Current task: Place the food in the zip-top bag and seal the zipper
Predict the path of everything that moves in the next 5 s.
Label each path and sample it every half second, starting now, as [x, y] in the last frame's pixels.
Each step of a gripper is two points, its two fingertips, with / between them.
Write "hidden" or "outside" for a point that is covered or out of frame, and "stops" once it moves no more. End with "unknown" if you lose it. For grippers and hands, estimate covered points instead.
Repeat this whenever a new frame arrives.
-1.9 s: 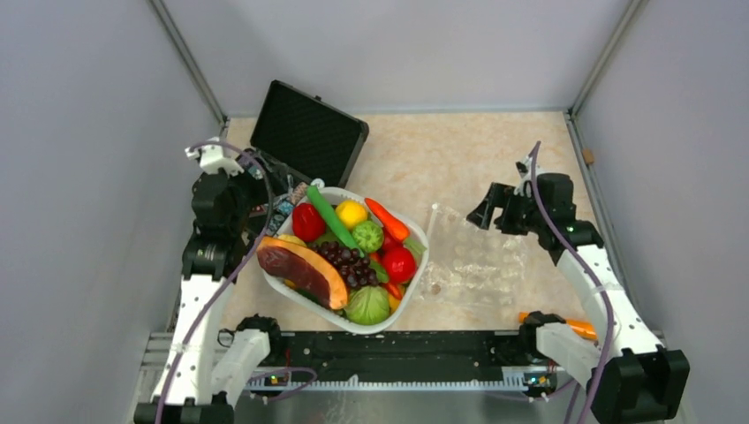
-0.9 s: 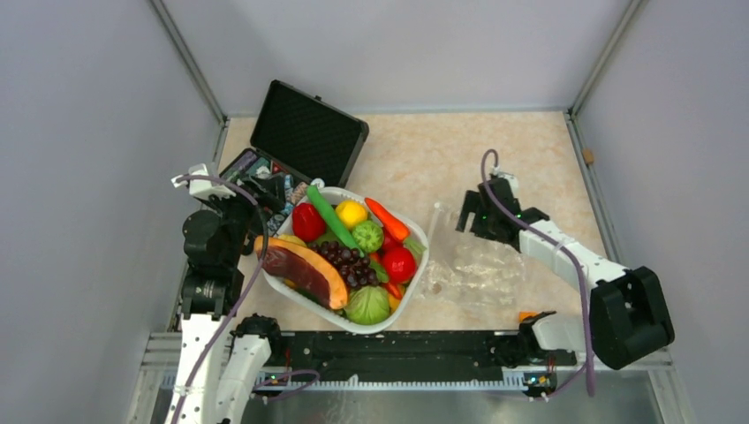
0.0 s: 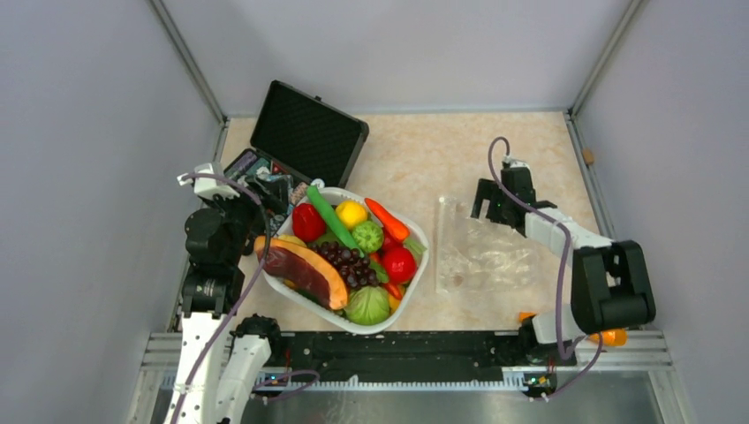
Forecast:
clear zip-top bag: [487, 246] [495, 229] [502, 218] [503, 216] [503, 216] [503, 216] [502, 209] [493, 207] [485, 208] stops
robot's left gripper: [254, 185]/[285, 176] [255, 191]/[286, 183] [267, 186]/[298, 183] [268, 186]/[299, 184] [268, 186]/[299, 183] [269, 186]/[300, 183] [278, 186]/[308, 187] [359, 191]/[383, 212] [417, 201]/[439, 217] [438, 201]/[455, 211] [447, 205]/[456, 211]
robot's right gripper: [475, 210]/[506, 216] [466, 163]/[493, 161] [449, 238]/[469, 227] [458, 241]/[478, 230] [464, 235]/[474, 230] [465, 238]/[475, 233] [469, 226]/[469, 226] [458, 197]/[459, 197] stops

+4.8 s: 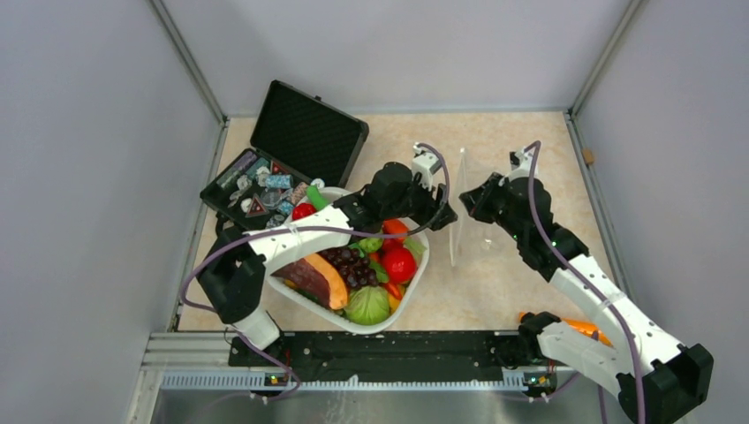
robot's left gripper: [441, 207]/[457, 217] [445, 206]/[445, 206] [452, 207]/[452, 207] [455, 206]/[455, 206] [456, 206]/[456, 206] [457, 207]/[457, 207] [450, 204]/[450, 204] [431, 199]/[431, 199] [437, 202]/[453, 209] [412, 190]/[436, 202] [377, 197]/[405, 207]
robot's right gripper: [463, 194]/[463, 194] [469, 193]/[469, 193] [465, 200]/[476, 201] [458, 193]/[468, 195] [461, 200]/[467, 201] [461, 201]/[467, 202] [471, 200]/[471, 200] [476, 197]/[477, 197] [479, 210]/[479, 210] [472, 211]/[473, 211] [471, 208]/[471, 208]

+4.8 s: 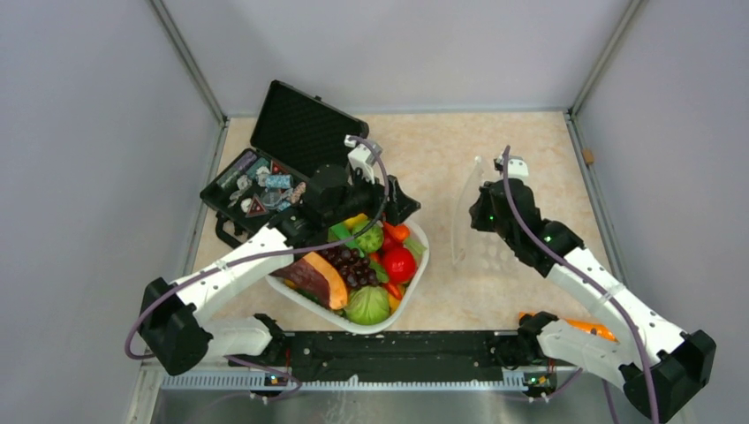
bumpy green custard apple: [367, 237] [367, 237] [367, 237] [367, 237] [367, 237] [367, 237] [378, 221] [420, 211] [450, 217] [459, 222] [454, 218]
robot's left gripper: [393, 191]/[418, 203] [372, 206]/[397, 223] [364, 214]/[387, 237] [360, 219]/[383, 243] [360, 221]/[379, 243] [361, 224]/[376, 241] [367, 207]/[382, 225] [421, 197]/[432, 211] [457, 209]/[461, 224] [461, 211]/[465, 228] [452, 209]/[461, 223]

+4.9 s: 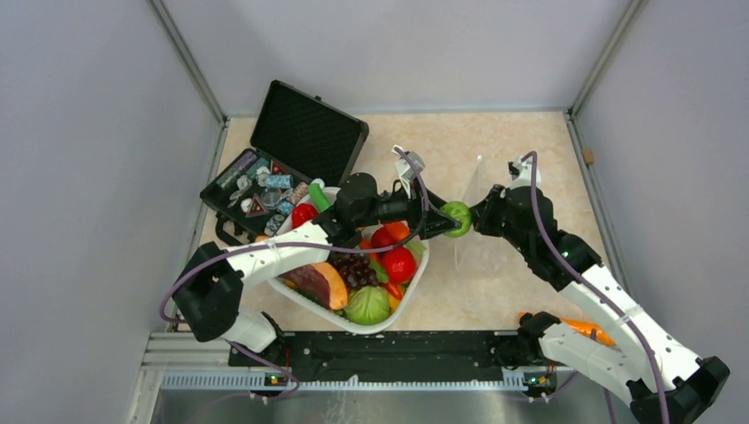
clear zip-top bag: [485, 218] [479, 214] [471, 211] [470, 211] [469, 209] [468, 213] stops
bumpy green custard apple: [454, 219] [451, 212] [446, 209] [446, 214] [445, 214] [461, 232] [473, 243] [470, 238] stops
robot's left gripper: [453, 208]/[461, 223] [449, 205]/[461, 218] [440, 200]/[457, 209] [444, 205]/[462, 216] [445, 207]/[461, 218] [433, 198]/[459, 212] [427, 184]/[453, 204] [384, 191]/[416, 203] [366, 202]/[398, 201] [369, 207]/[397, 202] [372, 208]/[392, 203]

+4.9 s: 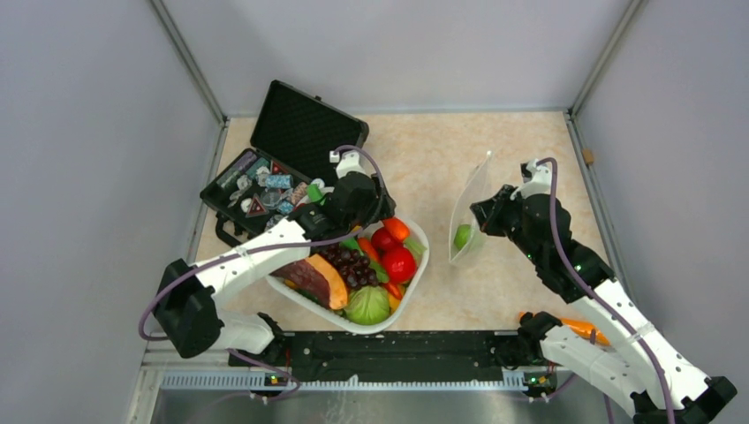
clear zip-top bag: [473, 214] [473, 214] [470, 214] [467, 214] [465, 214] [464, 214] [462, 210] [459, 213] [456, 216] stops
bumpy green custard apple: [468, 238] [468, 238] [467, 238] [466, 239] [466, 239] [466, 239] [463, 231] [459, 229] [455, 231] [449, 237] [450, 244]
orange carrot with green top: [393, 225] [395, 222] [400, 210] [406, 194] [417, 190] [435, 197] [438, 200] [440, 198] [442, 198] [444, 207] [444, 222]
robot's left gripper: [371, 208]/[393, 203] [378, 204]/[388, 202] [381, 187]/[389, 185] [382, 174]/[389, 173] [410, 169]/[415, 171] [431, 176]/[437, 180] [434, 174]/[442, 179] [434, 172]/[442, 176] [434, 168]/[442, 172] [443, 182]/[451, 187] [448, 186]/[457, 193]
robot's right gripper: [473, 204]/[474, 204] [473, 204]/[474, 204] [472, 204]/[473, 204] [468, 204]/[469, 204] [463, 205]/[463, 205] [460, 206]/[460, 206] [458, 208]/[459, 208] [458, 212]/[458, 212] [455, 213]/[455, 213] [455, 207]/[455, 207] [454, 202]/[454, 202]

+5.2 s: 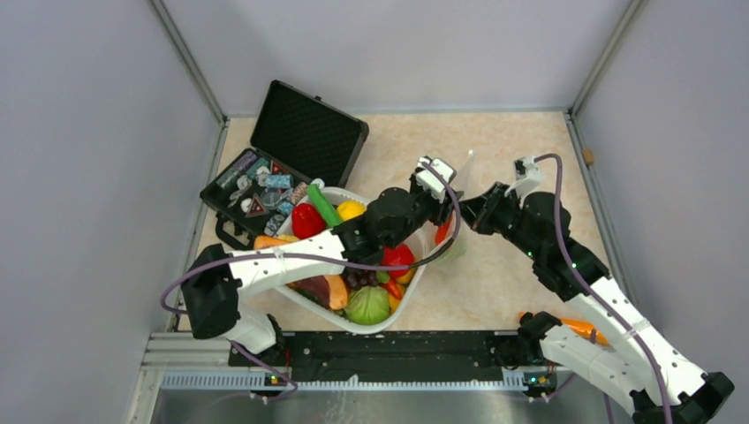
clear zip-top bag: [453, 216] [462, 210] [462, 197] [452, 216] [460, 221] stops
bumpy green custard apple: [452, 246] [454, 237] [459, 219] [456, 233] stops
orange carrot with green top: [444, 227] [451, 225] [459, 219] [454, 233] stops
long green cucumber: [335, 220] [335, 220] [335, 220] [335, 220] [335, 220] [335, 220] [335, 220] [335, 220] [333, 219] [333, 206] [376, 218]
robot's left gripper: [448, 182]/[463, 193] [433, 178]/[460, 199] [399, 174]/[434, 194] [358, 181]/[393, 189] [362, 197]/[394, 208] [341, 195]/[375, 203] [311, 199]/[344, 192] [315, 213]/[341, 204] [320, 215]/[337, 209] [327, 198]/[337, 196] [372, 186]/[380, 188]
robot's right gripper: [455, 203]/[456, 203] [469, 195]/[469, 195] [465, 181]/[466, 181] [460, 193]/[460, 193] [462, 203]/[463, 203] stops

